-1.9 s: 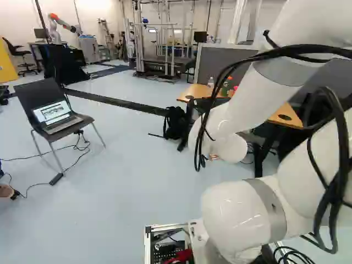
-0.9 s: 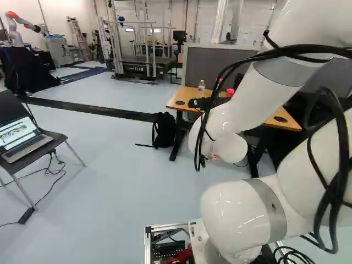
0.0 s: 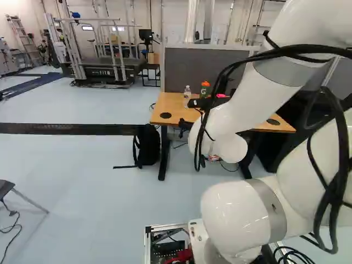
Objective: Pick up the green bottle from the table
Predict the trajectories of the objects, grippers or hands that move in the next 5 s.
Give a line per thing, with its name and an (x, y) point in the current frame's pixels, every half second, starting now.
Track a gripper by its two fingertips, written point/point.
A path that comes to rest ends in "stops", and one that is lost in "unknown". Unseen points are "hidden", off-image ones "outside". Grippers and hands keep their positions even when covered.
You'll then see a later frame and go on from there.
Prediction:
robot's right gripper: (181, 118)/(205, 118) (180, 117)/(204, 117) (180, 115)/(203, 115) (178, 110)/(200, 111) (177, 101)/(199, 102) (179, 96)/(200, 98) (185, 91)/(205, 94) (190, 86)/(209, 91) (193, 85)/(211, 90) (193, 87)/(210, 93) (191, 86)/(208, 91)

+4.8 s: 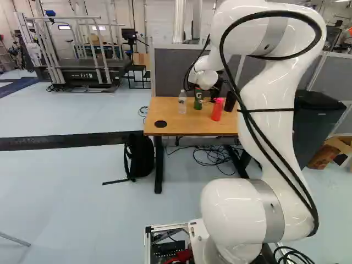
green bottle with orange cap: (199, 97) (199, 97) (199, 97) (198, 97) (197, 96) (198, 93) (201, 87) (204, 83) (207, 81) stops
robot's right gripper: (192, 87)/(209, 92) (190, 87)/(206, 92) (189, 91)/(205, 96) (191, 93)/(202, 97) (193, 93)/(200, 96) (194, 90)/(202, 93) (197, 85)/(205, 87) (199, 81)/(208, 84) (201, 77)/(210, 80) stops

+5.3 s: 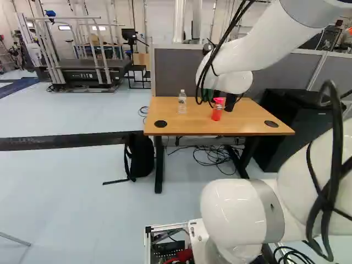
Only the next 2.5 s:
green bottle with orange cap: (208, 84) hidden hidden (198, 112) (197, 121) (196, 125)
robot's right gripper: (200, 78)/(212, 80) (199, 81)/(211, 82) (196, 90)/(207, 91) (191, 103)/(202, 104) (187, 113)/(199, 113) (186, 117)/(198, 117)

